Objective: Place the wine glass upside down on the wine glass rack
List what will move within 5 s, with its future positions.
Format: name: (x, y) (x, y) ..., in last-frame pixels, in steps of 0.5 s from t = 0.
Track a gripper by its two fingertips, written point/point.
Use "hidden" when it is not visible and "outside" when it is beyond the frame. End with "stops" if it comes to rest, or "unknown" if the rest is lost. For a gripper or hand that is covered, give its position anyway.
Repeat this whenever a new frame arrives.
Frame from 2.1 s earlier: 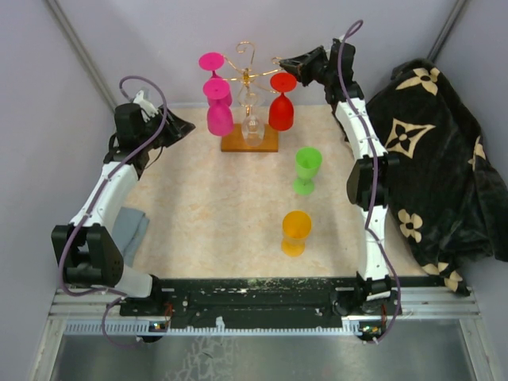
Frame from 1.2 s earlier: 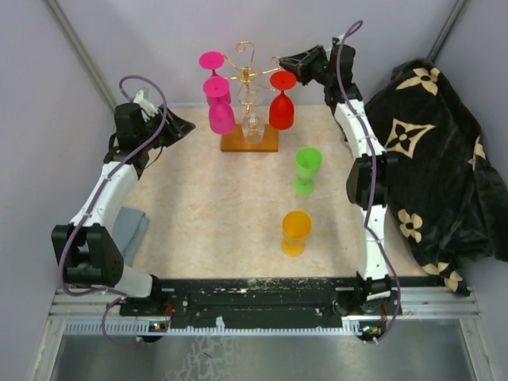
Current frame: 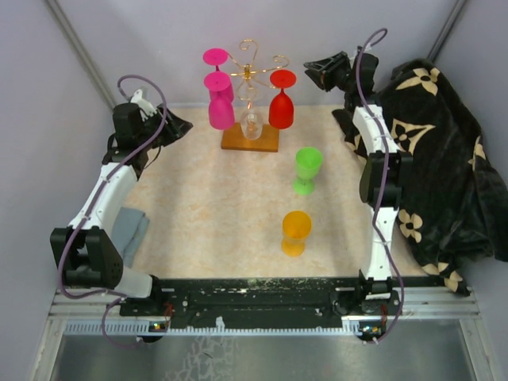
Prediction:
robot's left gripper: (183, 129)/(192, 124) (180, 136)/(188, 130) (193, 145)/(198, 141) (202, 139)/(206, 135) (209, 140)/(212, 135) (212, 137)/(215, 133) (214, 141)/(216, 136) (218, 142)/(219, 139) (221, 141)/(221, 141) stops
robot's right gripper: (303, 66)/(305, 71) (308, 68)/(310, 73) (308, 80)/(309, 82) (302, 104)/(303, 104) (298, 108)/(298, 108) (290, 118)/(290, 118) (286, 121)/(286, 121) (278, 124)/(278, 124) stops

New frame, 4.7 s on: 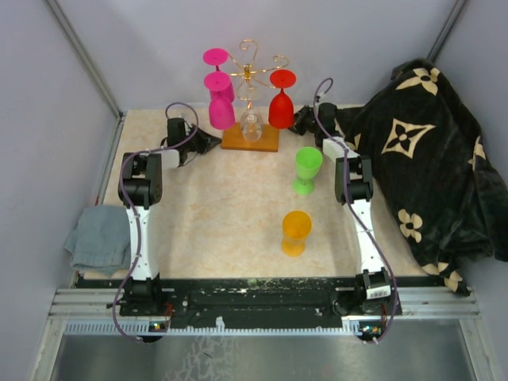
gold rack with wooden base: (250, 110) (251, 110) (254, 113) (255, 114) (256, 114) (256, 117) (259, 121) (259, 123) (259, 125) (259, 127) (259, 130)
red wine glass: (282, 101) (283, 102) (287, 105) (287, 106) (287, 107) (289, 110) (290, 116) (289, 120) (287, 124) (284, 128) (280, 133)
pink wine glass: (220, 102) (221, 102) (225, 105) (225, 106) (225, 106) (226, 108) (228, 111) (227, 112) stops
pink wine glass: (219, 77) (220, 77) (224, 79) (225, 80) (225, 80) (226, 82) (230, 86) (231, 86) (233, 87) stops
clear wine glass: (251, 112) (252, 113) (255, 117) (255, 118) (255, 118) (256, 121) (257, 127) (255, 129) (252, 130) (248, 131) (244, 134)
robot's left gripper: (222, 141)/(222, 141) (223, 142)/(223, 142) (226, 145)/(226, 145) (225, 148)/(225, 148) (226, 149)/(226, 149) (226, 153)/(226, 153) (228, 156)/(228, 156) (232, 160)/(232, 160) stops
robot's right gripper: (278, 123)/(278, 123) (278, 124)/(278, 124) (279, 126)/(279, 126) (279, 127)/(279, 127) (279, 128)/(279, 128) (279, 130)/(279, 130) (278, 134)/(278, 134) (278, 136)/(278, 136) (277, 139)/(278, 139) (276, 143)/(276, 143) (275, 146)/(275, 147)

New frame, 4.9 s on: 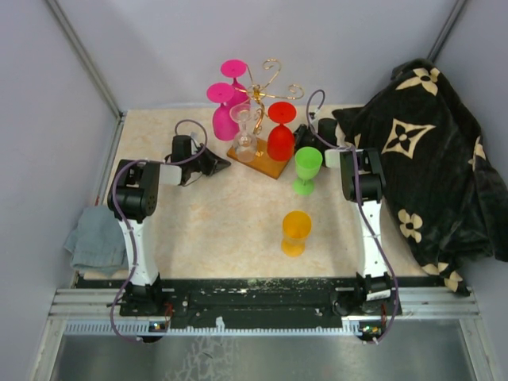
robot's left gripper: (231, 163)/(231, 163) (230, 164)/(230, 164) (230, 165)/(230, 165) (229, 158)/(229, 158) (218, 148)/(218, 148) (198, 119)/(199, 117) (187, 101)/(189, 98) (186, 99)/(189, 96) stops
robot's right gripper: (275, 146)/(276, 146) (275, 149)/(275, 149) (275, 149)/(275, 149) (273, 145)/(273, 146) (279, 119)/(279, 119) (302, 104)/(303, 106) (325, 73)/(328, 76) (317, 114)/(322, 116) (321, 135)/(327, 137) (321, 147)/(327, 148) (320, 153)/(325, 154)

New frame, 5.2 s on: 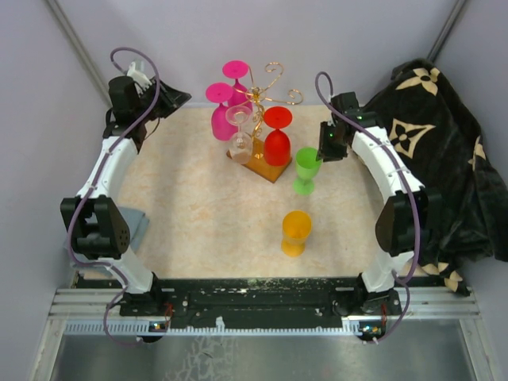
green wine glass: (307, 169) (309, 170) (319, 162) (336, 109) (319, 66) (299, 26) (279, 13) (271, 34) (258, 51) (256, 56) (256, 56)
robot's left gripper: (187, 98)/(190, 95) (187, 101)/(191, 98) (187, 101)/(191, 97) (184, 95)/(188, 92) (182, 80)/(186, 75) (186, 56)/(187, 52) (193, 53)/(190, 50) (198, 55)/(190, 52) (211, 55)/(201, 53) (204, 50)/(193, 49) (207, 57)/(207, 57)
robot's right gripper: (318, 159)/(324, 159) (323, 163)/(324, 163) (337, 156)/(337, 156) (352, 107)/(352, 107) (345, 56)/(345, 56) (324, 19)/(324, 19) (292, 22)/(292, 22) (279, 37)/(279, 37) (266, 53)/(266, 53) stops

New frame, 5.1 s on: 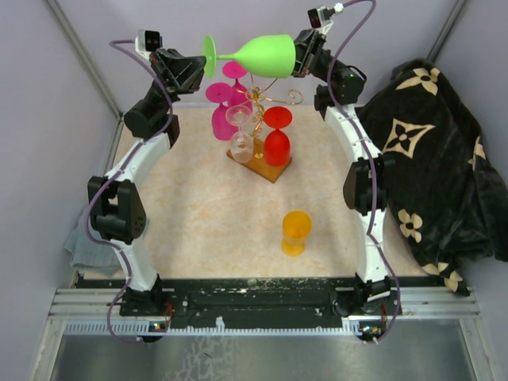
green wine glass: (256, 56) (245, 53) (231, 49) (235, 55) (242, 64) (241, 65) (239, 65) (250, 58) (262, 46) (267, 40) (265, 48)
robot's left gripper: (207, 57)/(207, 57) (203, 54)/(203, 54) (189, 50)/(189, 50) (208, 47)/(208, 47) (222, 57)/(222, 57) (224, 57)/(224, 57) (224, 57)/(224, 57) (219, 56)/(218, 55) (212, 53)/(211, 52) (210, 54)/(209, 54) (208, 56)/(207, 56)
robot's right gripper: (265, 56)/(265, 56) (263, 61)/(261, 61) (284, 52)/(282, 53) (288, 40)/(289, 41) (255, 45)/(257, 46) (243, 57)/(246, 58) (240, 61)/(240, 61) (251, 56)/(251, 56) (267, 41)/(268, 41) stops

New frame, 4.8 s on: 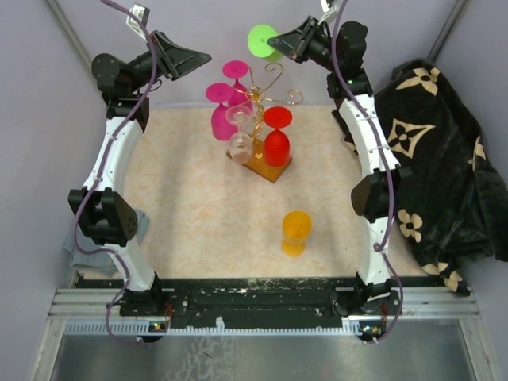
green wine glass: (266, 43) (263, 55) (262, 67) (266, 73) (272, 75) (280, 70) (278, 71) (276, 73) (277, 81) (279, 81) (273, 84)
robot's left gripper: (209, 56)/(208, 55) (208, 57)/(207, 56) (208, 59)/(207, 58) (207, 58)/(206, 58) (207, 58)/(206, 58) (207, 58)/(206, 58) (208, 59)/(207, 58) (208, 59)/(207, 59) (208, 63)/(207, 62) (207, 64)/(206, 63) (208, 68)/(206, 67)
robot's right gripper: (269, 41)/(269, 41) (265, 52)/(265, 52) (263, 60)/(263, 60) (269, 65)/(269, 65) (275, 67)/(275, 67) (283, 61)/(284, 61) (281, 60)/(282, 60) (275, 62)/(276, 63) (275, 64)/(277, 66) (283, 65)/(285, 67) (295, 79)/(298, 83)

